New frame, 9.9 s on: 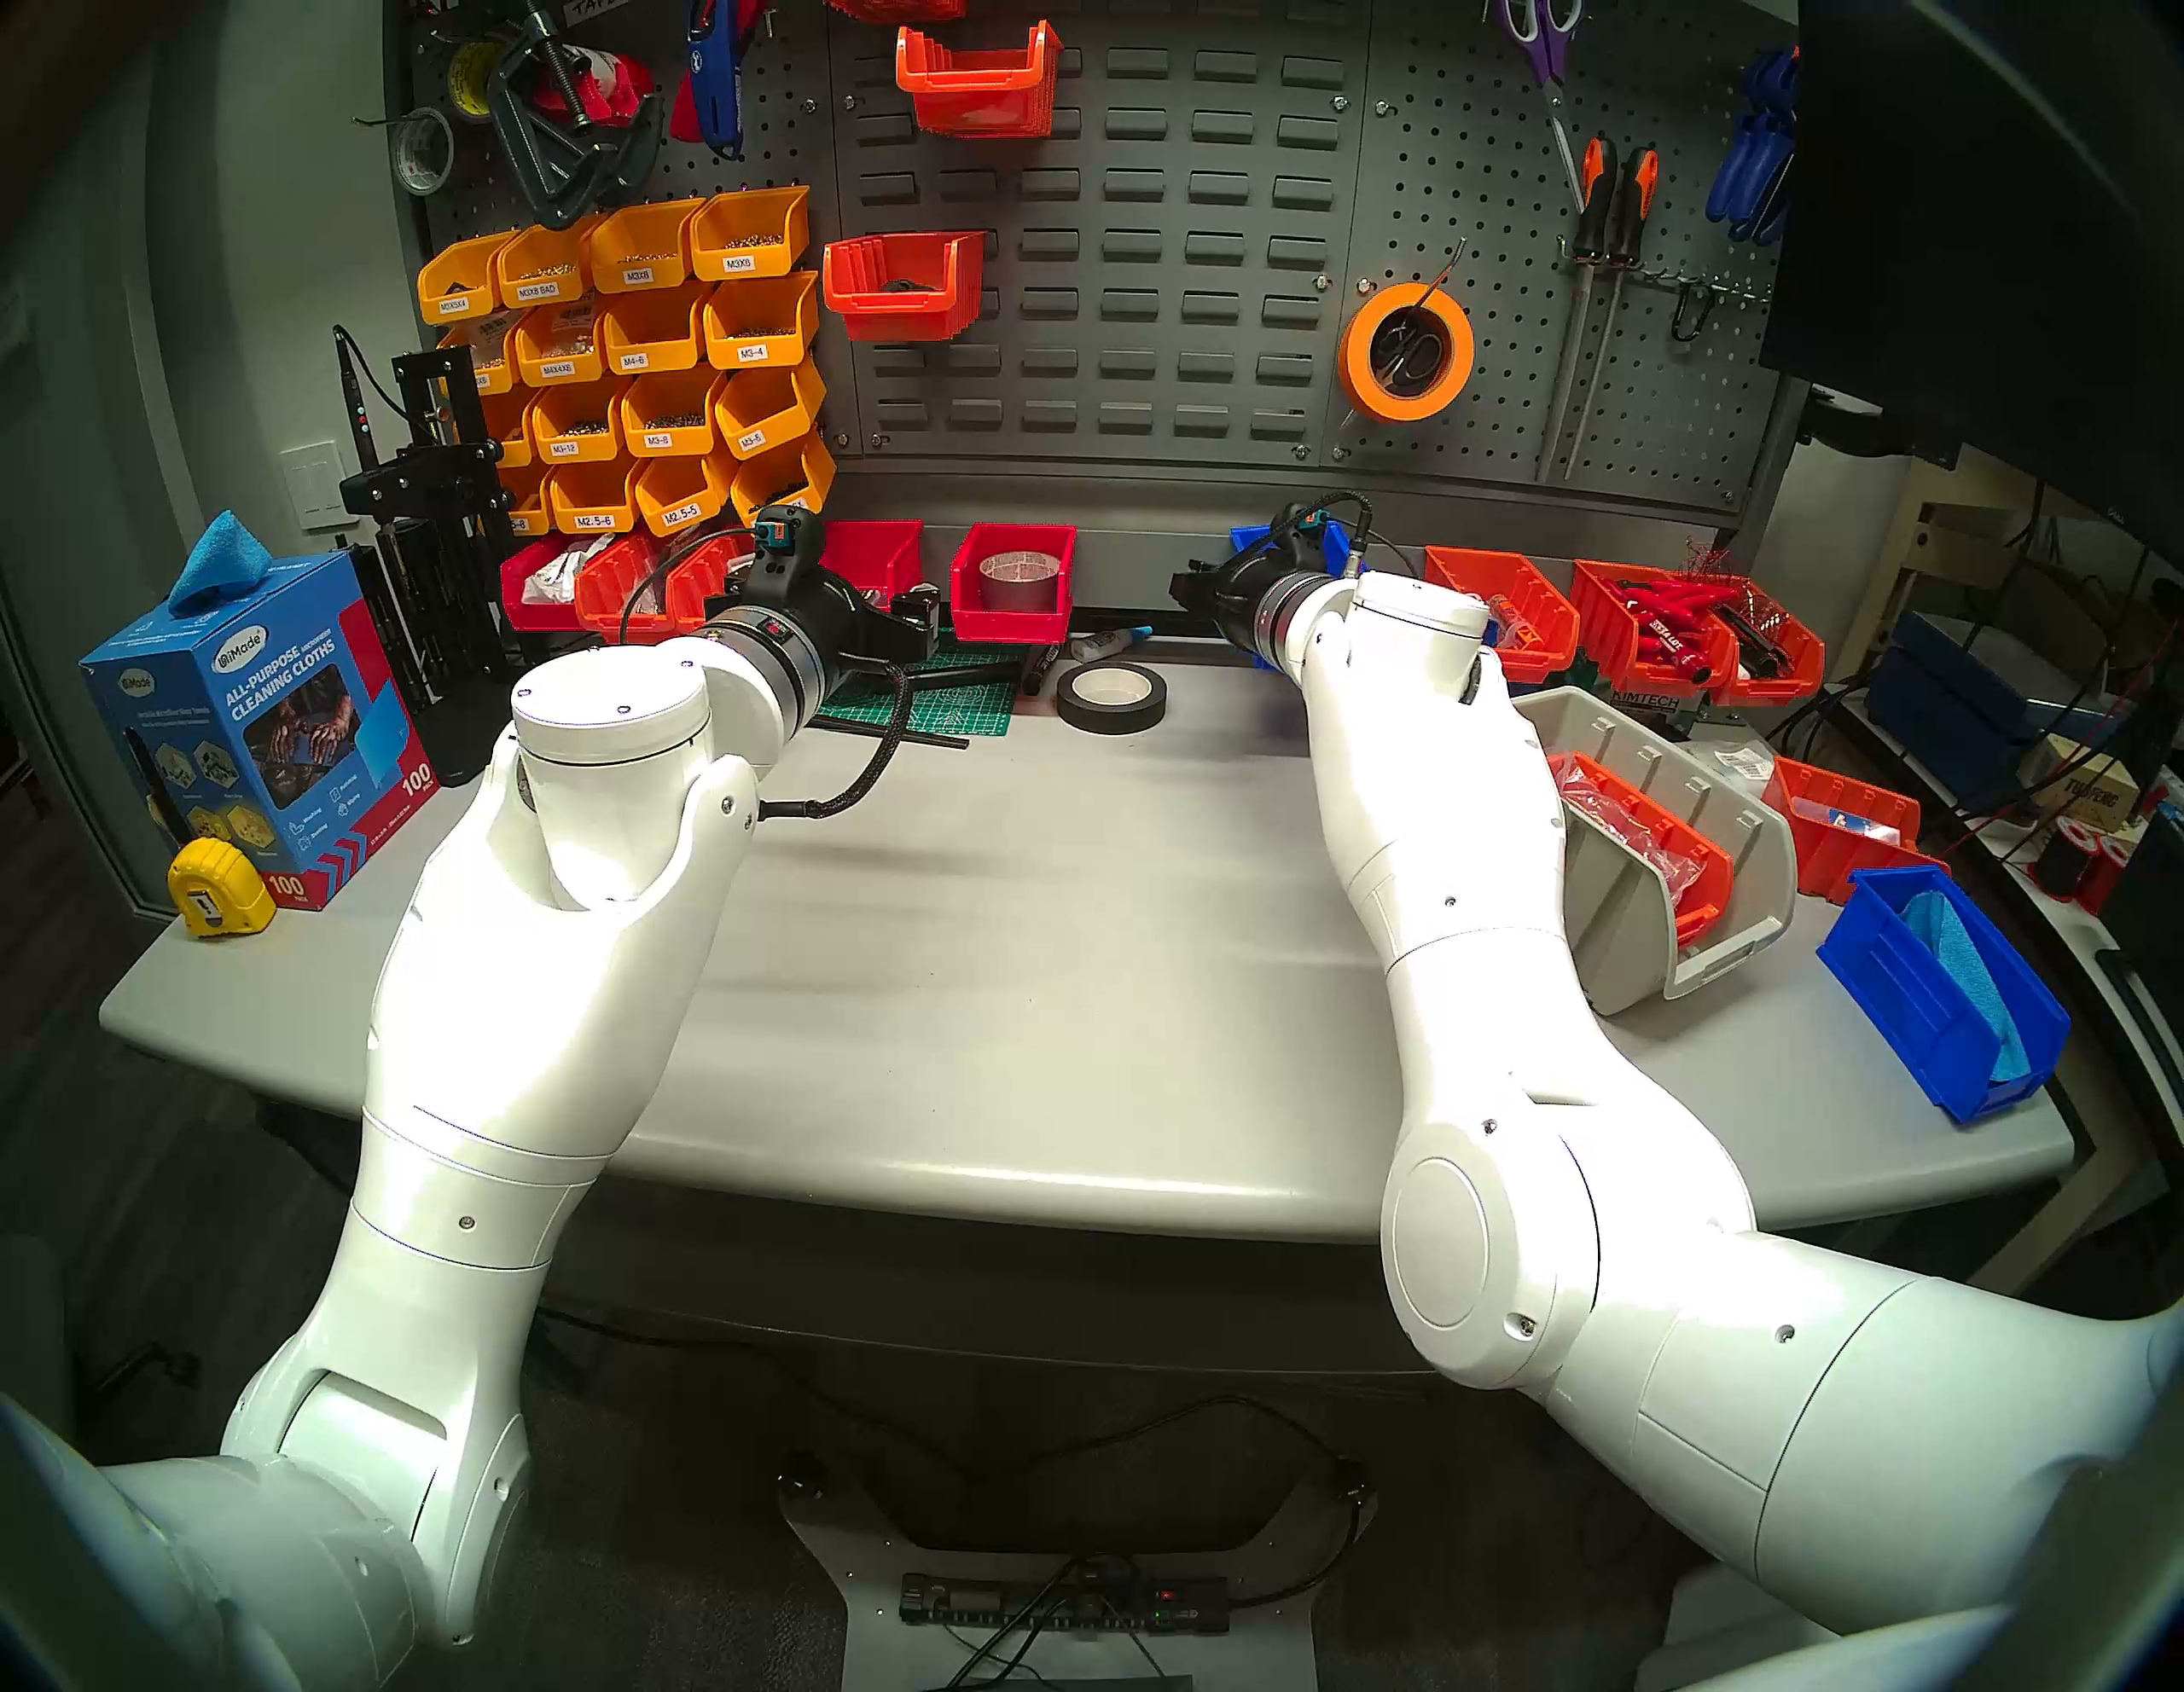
blue bin with yellow hex key set: (1304, 597) (1319, 597) (1347, 596) (1355, 594) (1357, 595) (1380, 602) (1435, 611) (1464, 617) stops
red bin with small parts: (1495, 614) (1495, 614) (1495, 614) (1495, 614) (1496, 614) (1509, 615) (1544, 619) (1573, 621) stops
robot's right gripper: (1240, 577)/(1227, 574) (1268, 581)/(1214, 570) (1298, 586)/(1233, 582) (1301, 592)/(1228, 595) (1305, 593)/(1233, 594) (1330, 592)/(1262, 587) (1436, 604)/(1367, 594) (1454, 597)/(1377, 599) (1441, 587)/(1352, 592) (1453, 569)/(1359, 569) (1460, 600)/(1367, 600)

